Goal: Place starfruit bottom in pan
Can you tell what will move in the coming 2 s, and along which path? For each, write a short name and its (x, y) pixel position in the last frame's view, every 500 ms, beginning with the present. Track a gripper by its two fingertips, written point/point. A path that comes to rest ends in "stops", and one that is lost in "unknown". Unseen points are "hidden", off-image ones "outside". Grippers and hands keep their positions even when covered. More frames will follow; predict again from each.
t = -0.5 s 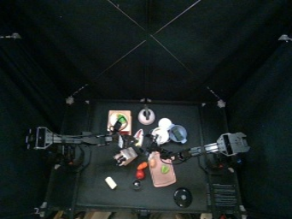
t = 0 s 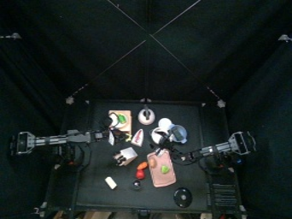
left gripper: (129, 139)/(130, 136) (112, 127)/(113, 123) (114, 122)/(115, 120) stops

